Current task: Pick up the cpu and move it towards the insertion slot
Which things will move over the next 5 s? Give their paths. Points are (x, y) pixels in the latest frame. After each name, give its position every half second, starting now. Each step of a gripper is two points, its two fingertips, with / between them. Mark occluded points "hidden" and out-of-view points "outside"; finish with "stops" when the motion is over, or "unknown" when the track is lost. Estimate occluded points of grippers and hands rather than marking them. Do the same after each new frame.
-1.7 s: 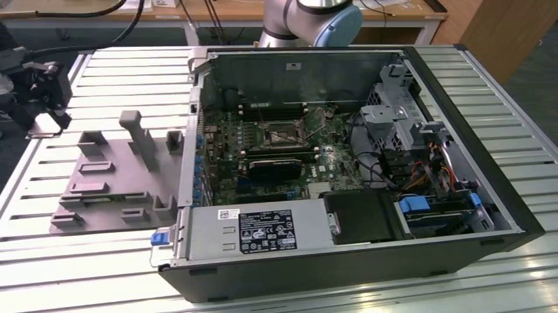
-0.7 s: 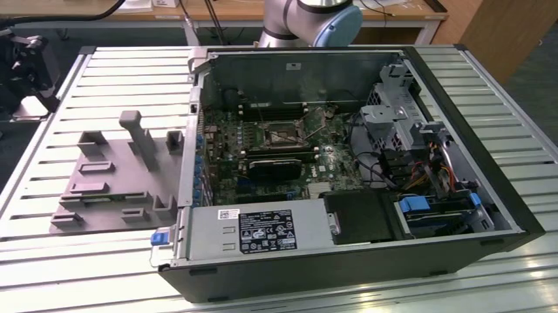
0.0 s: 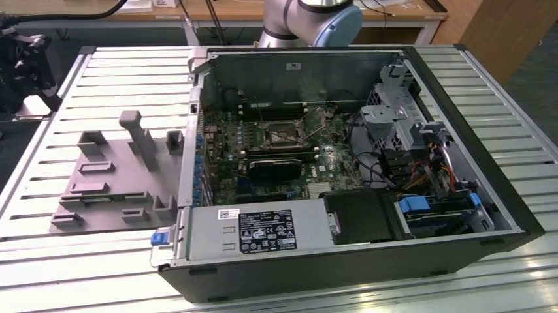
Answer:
square silver CPU: (32, 108) (44, 107) (53, 106) (61, 105) (68, 104) (75, 102) (83, 101) (97, 99) (109, 99) (123, 98) (138, 97)
gripper: (58, 112)/(26, 113) (67, 112)/(34, 113) (78, 111)/(45, 113) (84, 110)/(52, 112) (83, 107)/(50, 108) (91, 106)/(58, 108) (104, 106)/(72, 107) (117, 106)/(85, 107) (131, 105)/(100, 107) (146, 105)/(114, 106) (161, 104)/(130, 106)

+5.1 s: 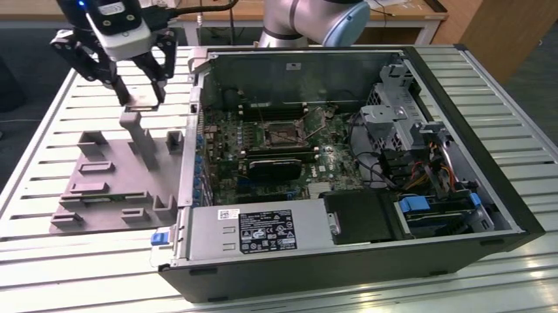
square silver CPU: (141, 97) (159, 97) (176, 97) (194, 97) (211, 97) (226, 96) (242, 95) (257, 94) (272, 94) (287, 93) (292, 93)
gripper: (164, 104)/(133, 105) (179, 104)/(148, 105) (195, 104)/(164, 104) (214, 103)/(184, 104) (229, 103)/(199, 103) (244, 102)/(215, 103) (259, 102)/(229, 102) (273, 101)/(244, 102) (288, 101)/(259, 101) (302, 101)/(273, 101) (310, 100)/(282, 100)

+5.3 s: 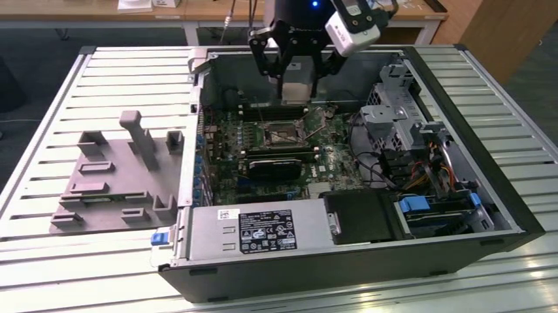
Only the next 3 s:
square silver CPU: (296, 93) (298, 91) (299, 89) (298, 84) (297, 80) (295, 77) (294, 73)
gripper: (311, 101)/(283, 101) (315, 99)/(287, 100) (314, 95)/(287, 97) (313, 91)/(286, 92) (311, 86)/(285, 88) (310, 82)/(284, 84) (309, 78)/(283, 80)

